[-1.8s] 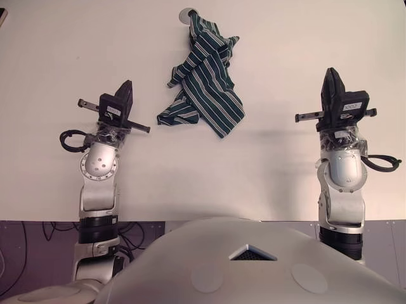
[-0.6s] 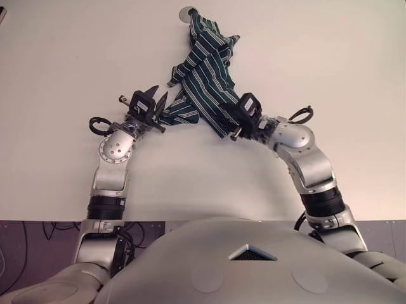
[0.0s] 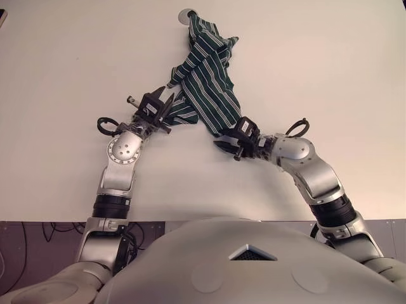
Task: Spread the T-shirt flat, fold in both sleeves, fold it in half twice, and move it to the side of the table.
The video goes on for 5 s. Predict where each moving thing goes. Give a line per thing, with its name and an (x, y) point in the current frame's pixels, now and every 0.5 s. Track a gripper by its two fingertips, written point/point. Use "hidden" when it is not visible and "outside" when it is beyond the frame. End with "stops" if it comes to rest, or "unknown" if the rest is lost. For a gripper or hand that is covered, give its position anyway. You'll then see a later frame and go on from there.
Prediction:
green striped T-shirt: (205, 84) (205, 84) (206, 87) (209, 99) (214, 111) (218, 111) (223, 109) (227, 105) (239, 85) (234, 47) (229, 22)
left gripper: (166, 86)/(174, 92) (166, 85)/(175, 91) (166, 82)/(175, 89) (164, 77)/(175, 88) (178, 91)/(185, 108) (197, 107)/(201, 125) (199, 99)/(205, 114) (201, 103)/(204, 110) (170, 50)/(172, 55) outside outside
right gripper: (219, 132)/(213, 142) (219, 124)/(214, 134) (218, 126)/(215, 134) (225, 139)/(224, 143) (240, 117)/(239, 121) (249, 85)/(247, 89) (257, 74)/(255, 80) (265, 60)/(262, 66) (299, 20)/(296, 26) outside outside

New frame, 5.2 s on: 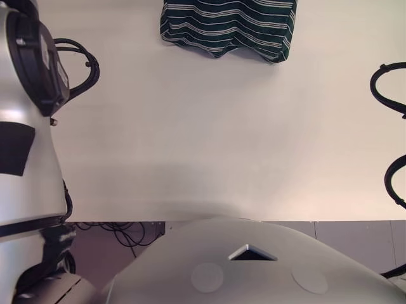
green striped T-shirt: (228, 16) (233, 21) (219, 93) (210, 129) (208, 131) (208, 126) (208, 123) (209, 124) (209, 123) (207, 118) (210, 128)
left gripper: outside outside (141, 167)/(141, 170) (145, 172)/(145, 181) (173, 168)/(173, 179) (214, 156)/(214, 162) (245, 143)/(245, 147) (238, 132)/(238, 135) (219, 92)/(220, 94) (190, 66)/(191, 68) (190, 65)/(192, 67)
right gripper: outside outside (286, 159)/(286, 163) (282, 164)/(282, 175) (267, 146)/(267, 158) (246, 111)/(246, 118) (230, 83)/(229, 86) (229, 82)/(229, 85) (229, 71)/(228, 73) (242, 141)/(242, 144) (261, 201)/(261, 203)

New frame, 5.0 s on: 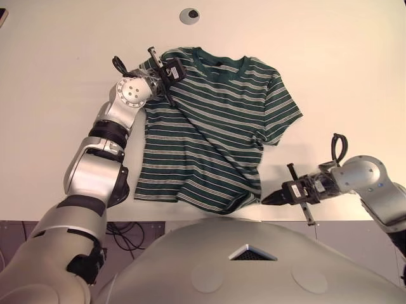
green striped T-shirt: (210, 128) (208, 128) (212, 127) (226, 124) (228, 127) (231, 130) (235, 132) stops
left gripper: (190, 65)/(192, 67) (179, 61)/(180, 64) (141, 58)/(143, 61) (145, 82)/(146, 85) (153, 82)/(155, 86) (159, 90)/(161, 95) (159, 108)/(162, 113) (161, 115)/(164, 121) (163, 119)/(167, 127) (164, 120)/(167, 125) (181, 113)/(182, 116)
right gripper: (261, 201)/(261, 203) (263, 180)/(263, 183) (261, 97)/(261, 100) (272, 94)/(271, 97) (239, 141)/(238, 144) (222, 170)/(222, 173) (232, 172)/(232, 175) stops

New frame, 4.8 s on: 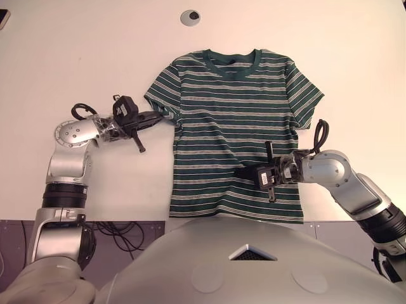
left gripper: (162, 114)/(164, 117) (209, 111)/(209, 114) (217, 120)/(216, 124) (199, 118)/(199, 131) (203, 138)/(203, 152) (205, 162)/(206, 167) (202, 162)/(202, 165) (202, 163)/(202, 166) (206, 165)/(206, 168) (212, 163)/(212, 166) (209, 163)/(209, 166)
right gripper: (233, 172)/(233, 175) (233, 172)/(233, 175) (229, 169)/(229, 172) (257, 135)/(257, 138) (306, 101)/(295, 107) (321, 89)/(308, 96) (311, 90)/(304, 94) (300, 87)/(296, 90) (280, 85)/(278, 88) (259, 88)/(255, 94) (256, 83)/(250, 93)

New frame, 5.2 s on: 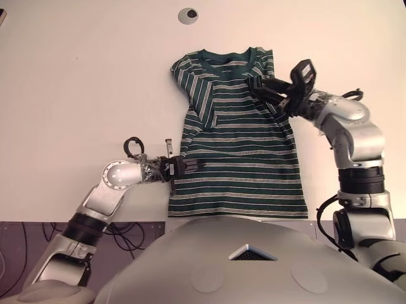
green striped T-shirt: (234, 140) (226, 143) stops
left gripper: (206, 163)/(206, 166) (190, 172)/(190, 174) (189, 160)/(189, 163) (188, 149)/(188, 151) (176, 157)/(177, 165) (157, 177)/(159, 195) (154, 186)/(155, 205) (166, 195)/(164, 208) (166, 189)/(165, 202) (165, 186)/(162, 204) (172, 194)/(167, 210)
right gripper: (260, 80)/(252, 91) (271, 92)/(265, 101) (267, 98)/(261, 107) (264, 103)/(258, 113) (275, 125)/(269, 138) (296, 158)/(290, 175) (296, 179)/(291, 199) (278, 189)/(275, 206) (268, 195)/(267, 204) (265, 194)/(264, 198) (265, 191)/(265, 194)

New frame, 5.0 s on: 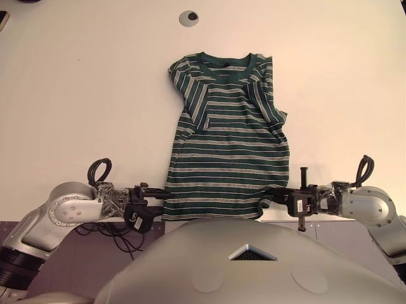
green striped T-shirt: (226, 141) (227, 141) (221, 152) (220, 143) (221, 130) (221, 119) (219, 113) (219, 111) (216, 114) (205, 119) (199, 129)
left gripper: (172, 194)/(167, 210) (171, 203)/(170, 207) (164, 219)/(164, 223) (166, 178)/(166, 182) (169, 123)/(170, 128) (175, 82)/(177, 86) (156, 54)/(162, 60) (184, 67)/(187, 71) (200, 131)/(200, 134) (172, 110)/(172, 113) (167, 96)/(168, 99)
right gripper: (265, 191)/(265, 194) (266, 191)/(265, 194) (273, 204)/(273, 209) (273, 166)/(273, 170) (273, 114)/(271, 119) (266, 78)/(264, 82) (274, 70)/(269, 75) (279, 59)/(275, 63) (247, 90)/(247, 93) (252, 136)/(252, 139) (224, 172)/(224, 175)

